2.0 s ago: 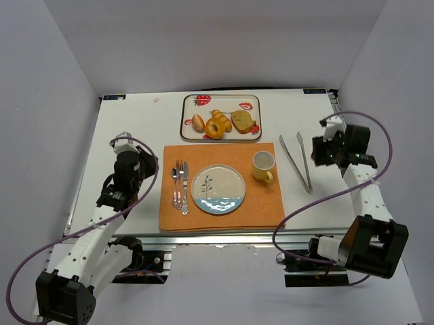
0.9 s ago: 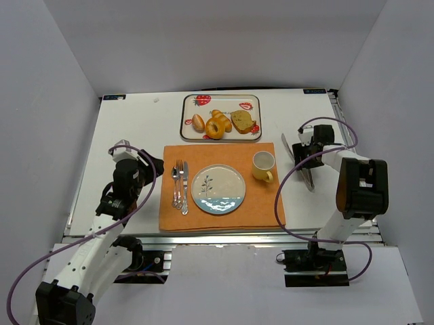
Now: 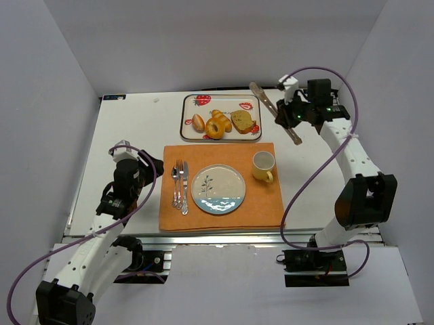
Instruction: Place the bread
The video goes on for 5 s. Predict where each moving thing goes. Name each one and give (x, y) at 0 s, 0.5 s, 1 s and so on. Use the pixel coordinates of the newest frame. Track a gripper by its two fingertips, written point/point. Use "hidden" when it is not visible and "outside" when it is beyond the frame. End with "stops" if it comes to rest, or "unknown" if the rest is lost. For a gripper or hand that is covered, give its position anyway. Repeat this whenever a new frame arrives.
metal tongs: (275, 112) (251, 122) (241, 124) (240, 123) (238, 124) (240, 126) (242, 164) (245, 178) (243, 163) (245, 132) (245, 131)
golden bagel: (215, 129) (215, 129) (215, 129) (215, 129) (215, 129) (214, 127) (209, 170) (215, 190) stops
robot's right gripper: (276, 121)/(280, 118) (252, 127)/(256, 123) (242, 131)/(248, 126) (242, 129)/(248, 123) (240, 132)/(247, 127) (242, 130)/(244, 128) (247, 166)/(248, 164) (249, 187)/(252, 178) (247, 161)/(250, 155) (246, 129)/(252, 124) (247, 135)/(254, 130)

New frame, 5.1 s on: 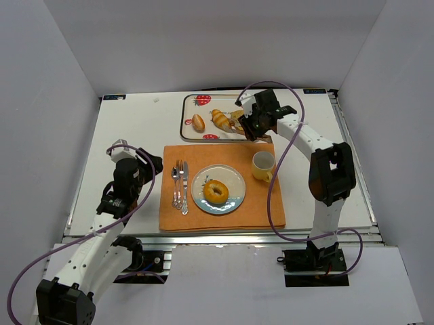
metal tongs: (245, 132) (246, 133) (247, 137) (248, 132) (257, 156) (269, 186) (270, 189) (269, 188) (274, 178) (289, 153) (303, 169)
long striped bread roll: (221, 121) (221, 120) (220, 119) (217, 115) (207, 137) (216, 174) (222, 176) (225, 178) stops
robot's left gripper: (149, 165)/(160, 158) (149, 165)/(160, 158) (149, 165)/(160, 158) (149, 165)/(160, 158) (148, 164)/(159, 157) (151, 164)/(161, 157) (150, 166)/(161, 159) (150, 166)/(161, 159) (156, 162)/(156, 162) (170, 163)/(179, 160) (181, 168)/(191, 166)
robot's right gripper: (247, 137)/(254, 132) (247, 138)/(255, 132) (249, 142)/(253, 138) (251, 135)/(253, 134) (261, 163)/(262, 161) (272, 190)/(273, 188) (273, 193)/(275, 189) (271, 196)/(276, 187) (272, 179)/(272, 179) (301, 163)/(303, 163) (297, 175)/(316, 174)

